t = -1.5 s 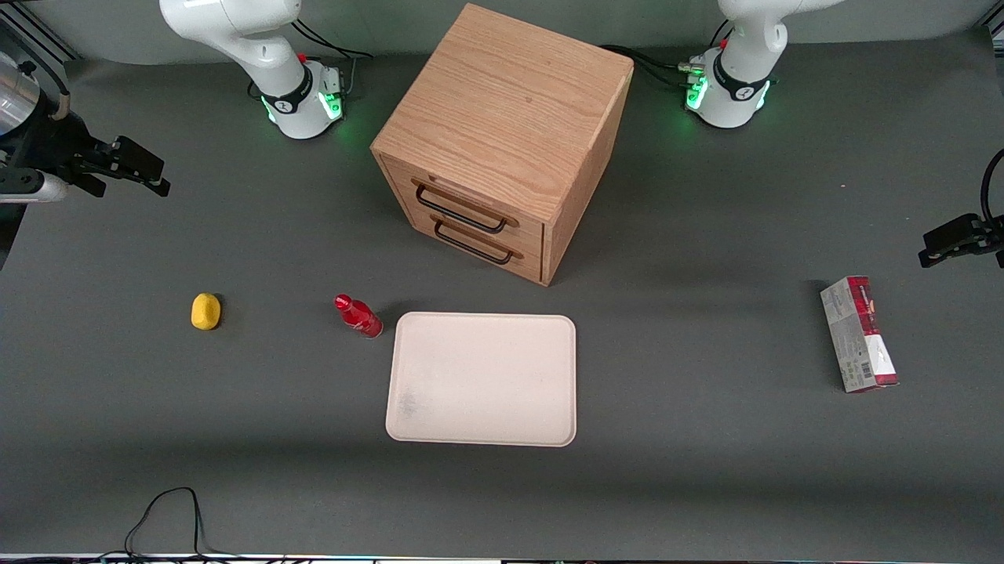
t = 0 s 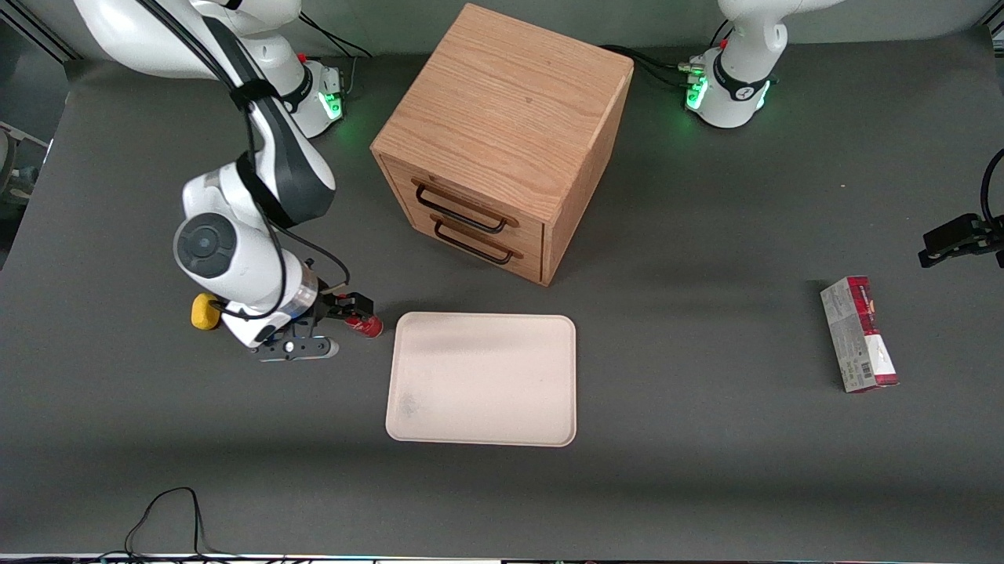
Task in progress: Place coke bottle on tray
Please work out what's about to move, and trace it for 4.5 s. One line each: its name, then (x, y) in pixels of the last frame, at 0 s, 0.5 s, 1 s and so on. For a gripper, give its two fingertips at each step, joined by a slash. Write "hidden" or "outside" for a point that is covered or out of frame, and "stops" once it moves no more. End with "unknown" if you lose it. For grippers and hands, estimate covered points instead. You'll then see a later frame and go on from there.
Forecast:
red coke bottle: (359, 316) (359, 316) (359, 316) (355, 322) (331, 328) (334, 344) (367, 373) (401, 403) (411, 412) (411, 412)
gripper: (318, 321)/(365, 318) (329, 308)/(373, 306) (339, 303)/(362, 302) (339, 308)/(354, 307) (302, 304)/(321, 304) (309, 325)/(328, 323) (372, 387)/(390, 384) (392, 397)/(408, 395) (367, 400)/(413, 393) (268, 340)/(324, 339)

